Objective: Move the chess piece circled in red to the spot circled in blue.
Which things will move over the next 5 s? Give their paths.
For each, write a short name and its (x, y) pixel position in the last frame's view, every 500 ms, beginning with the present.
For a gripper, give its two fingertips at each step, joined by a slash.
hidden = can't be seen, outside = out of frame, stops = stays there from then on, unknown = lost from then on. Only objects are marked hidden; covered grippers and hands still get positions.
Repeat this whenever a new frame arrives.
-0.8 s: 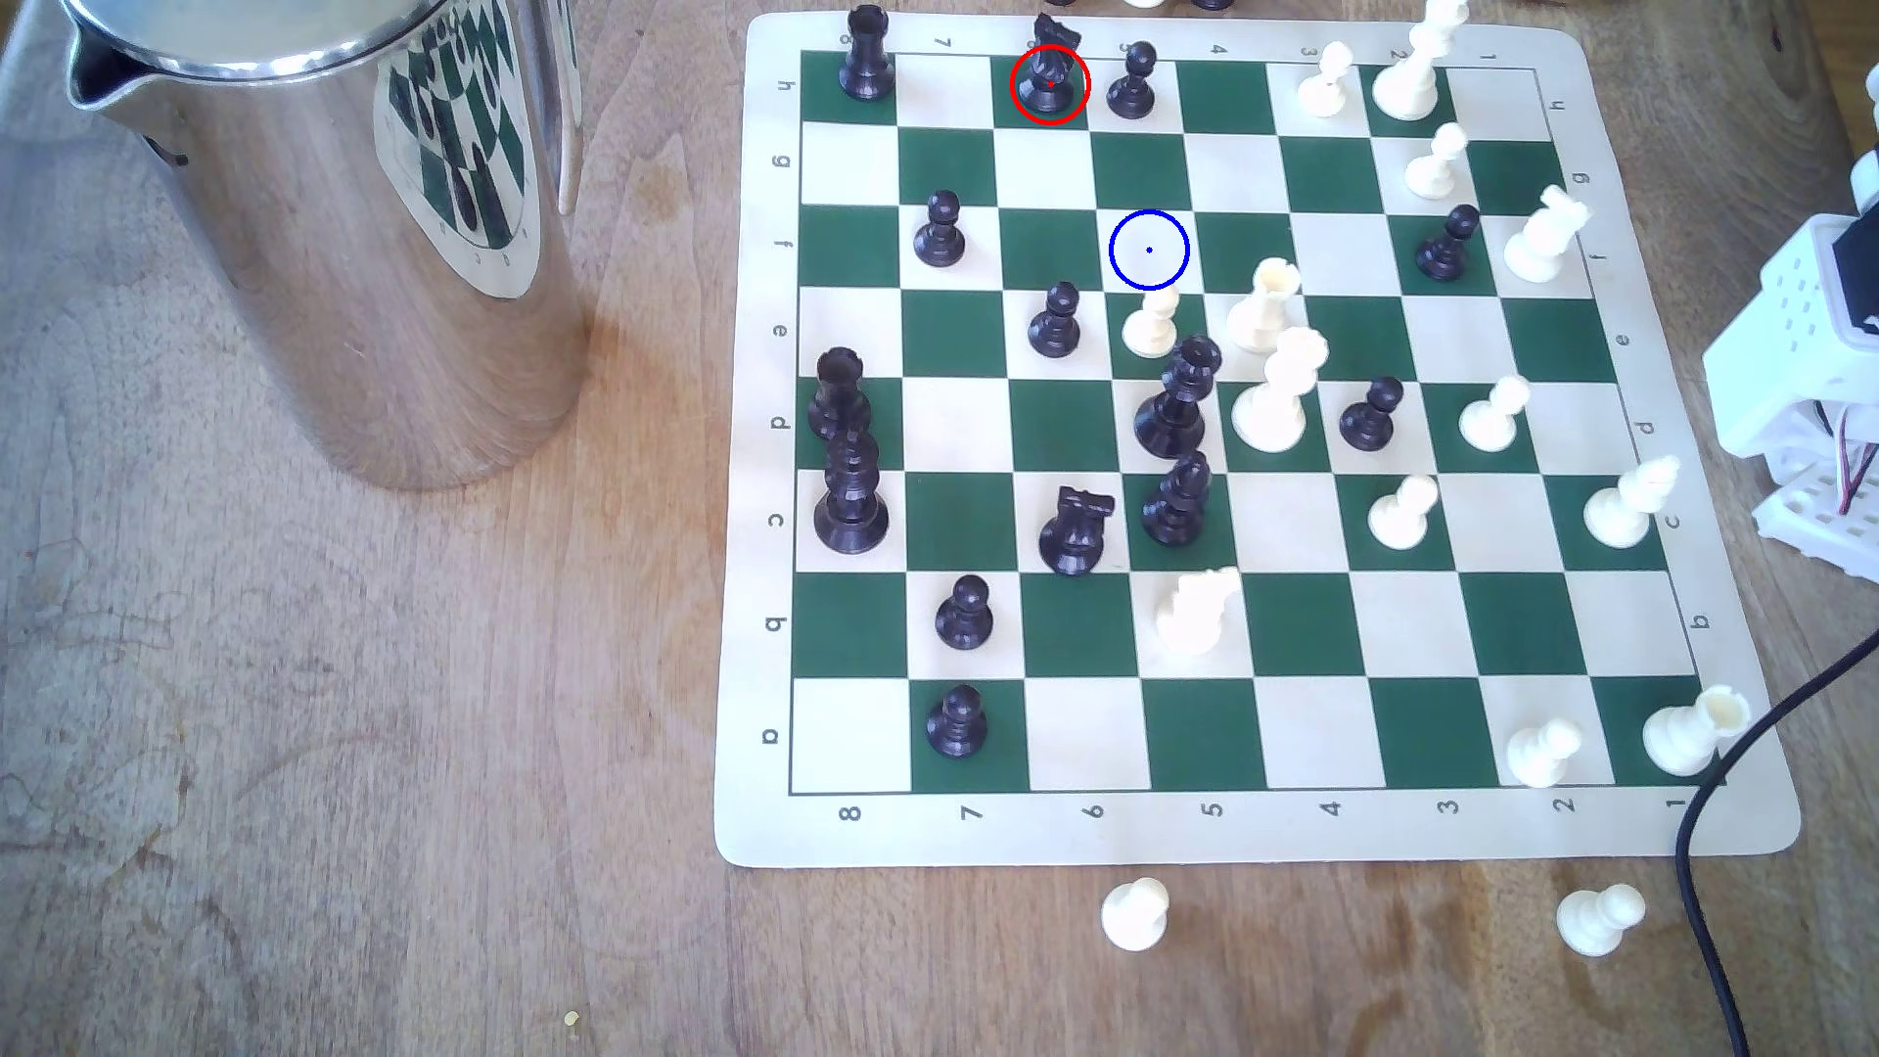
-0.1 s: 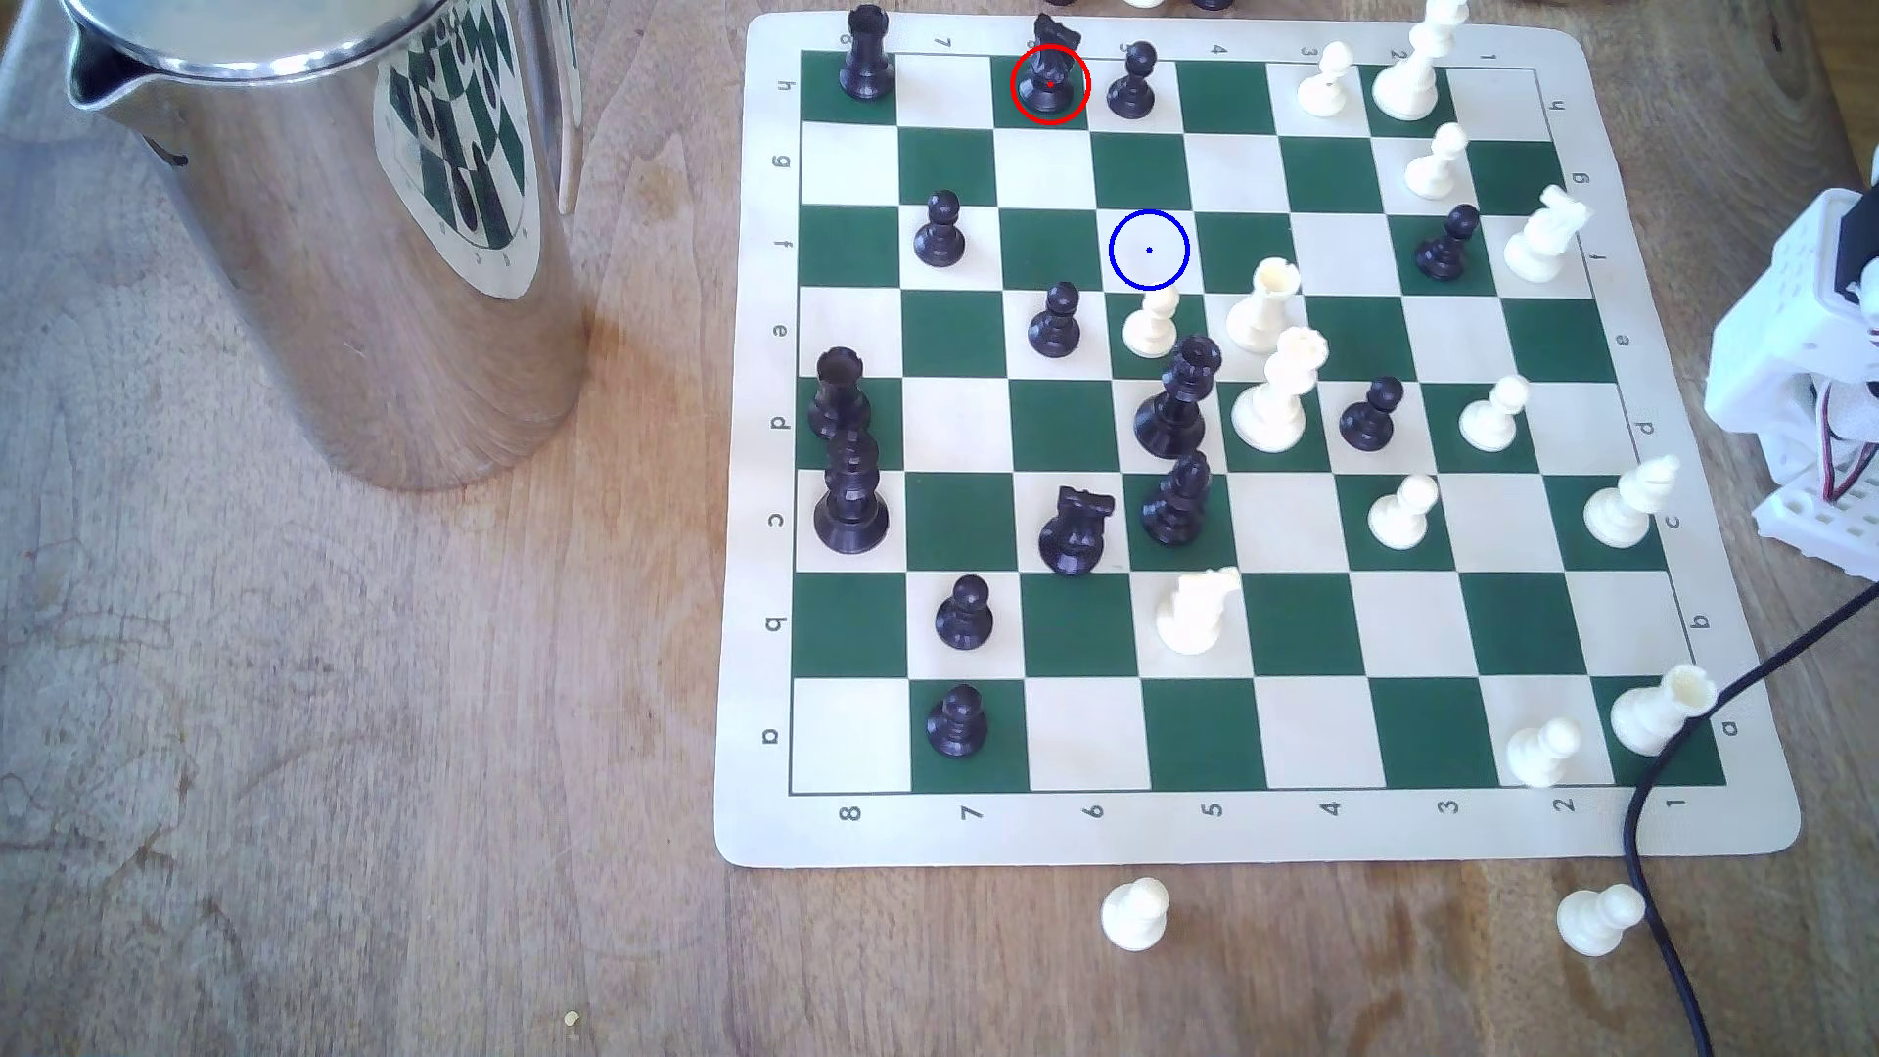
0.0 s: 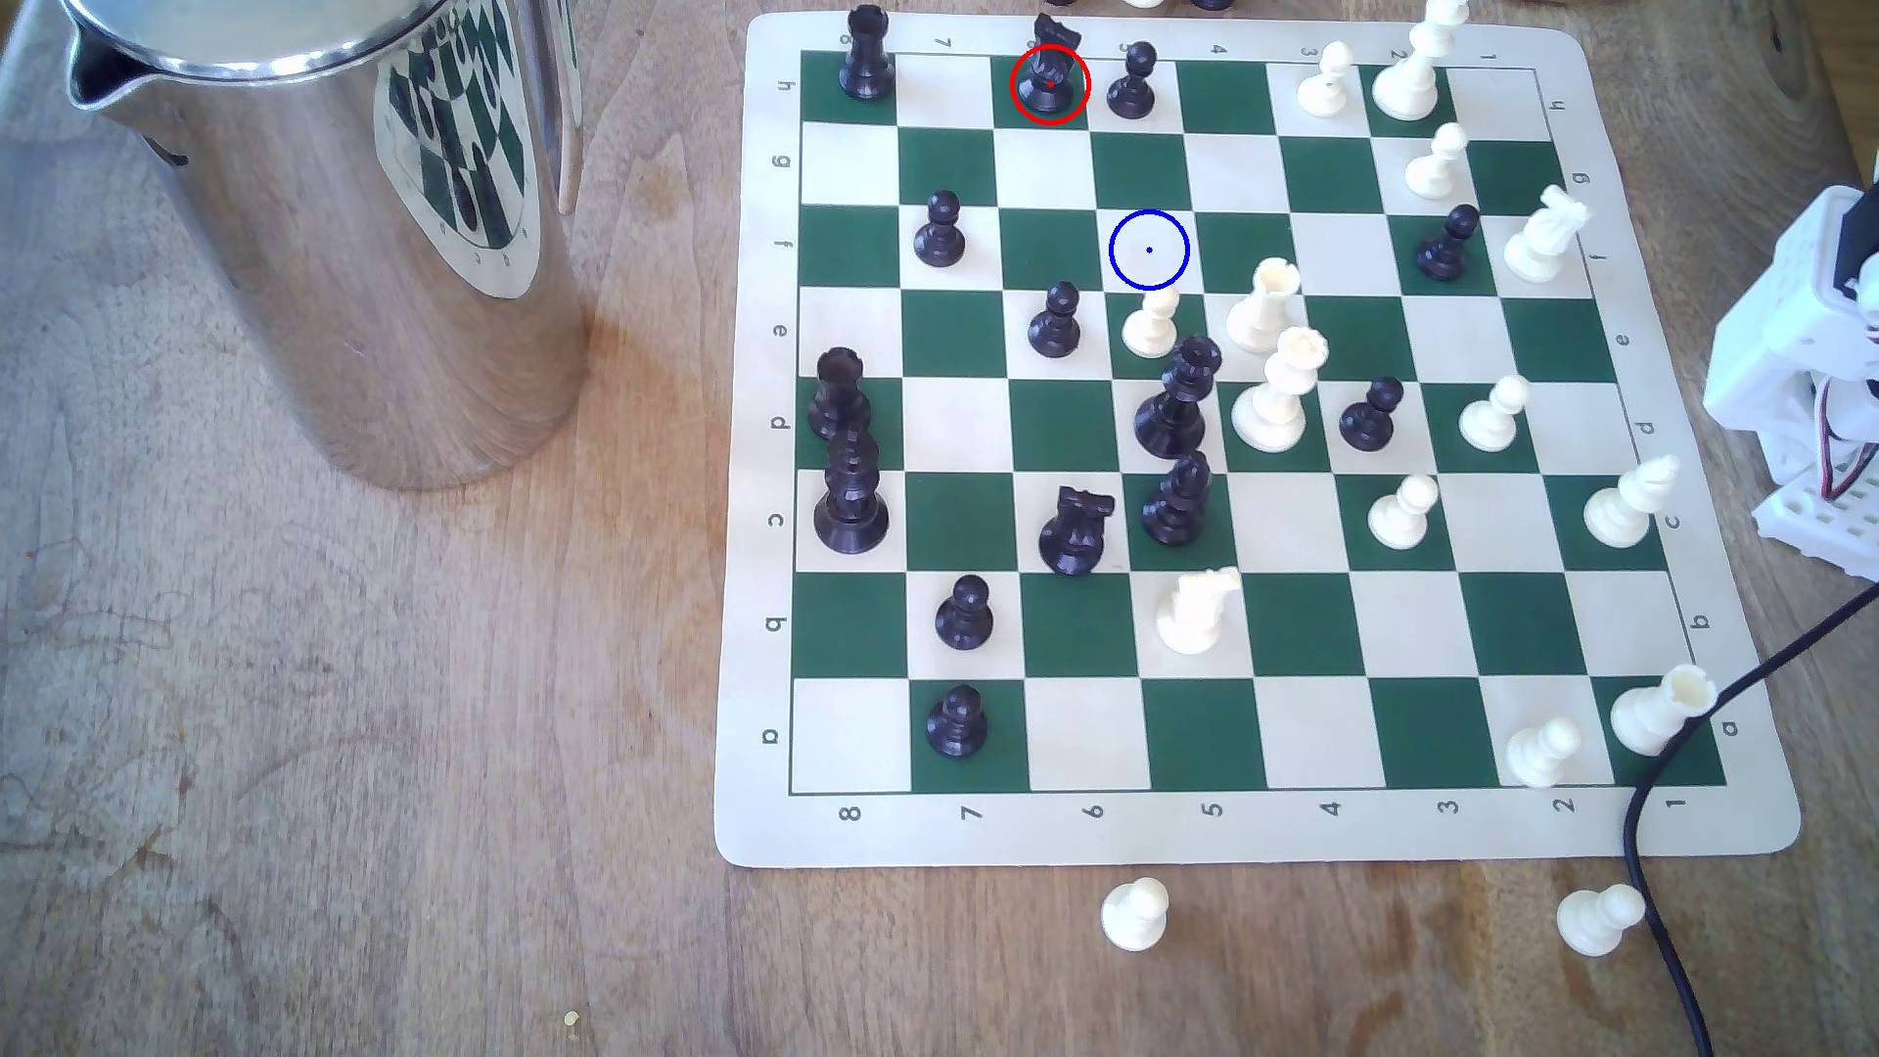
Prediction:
black knight chess piece: (1048, 68) (1048, 68) (1048, 68) (1048, 68) (1048, 68) (1048, 68) (1048, 68) (1048, 68) (1048, 68) (1051, 50) (1141, 94)
gripper: outside outside outside outside (1118, 21)/outside (1086, 21)/outside (1064, 55)/(1091, 20) (1047, 43)/(1068, 15) (1041, 51)/(1049, 40) (1042, 43)/(1045, 38) outside

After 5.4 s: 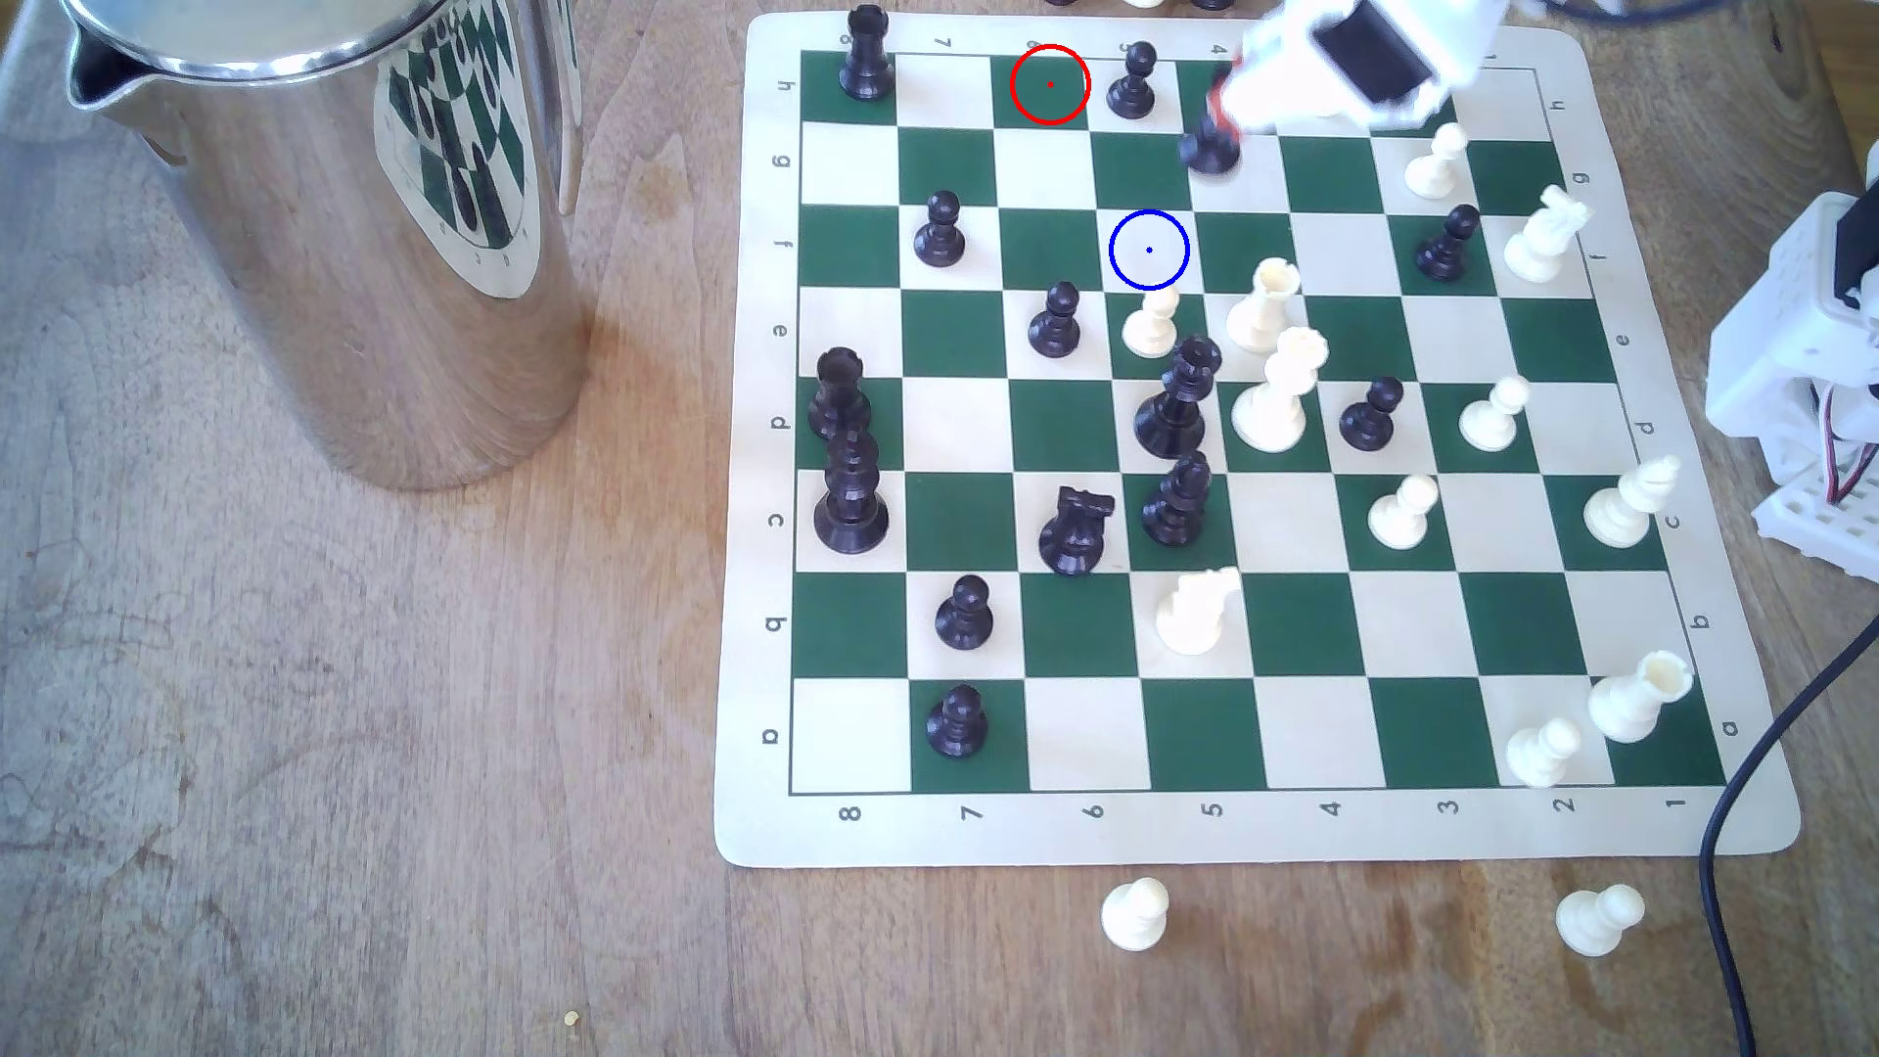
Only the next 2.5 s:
black knight chess piece: (1213, 129) (1181, 182) (1160, 235) stops
gripper: (1213, 127)/(1215, 120) (1166, 194)/(1168, 188) (1148, 236)/(1150, 229) (1145, 226)/(1147, 220) (1145, 238)/(1157, 205) (1177, 253)/(1190, 214)

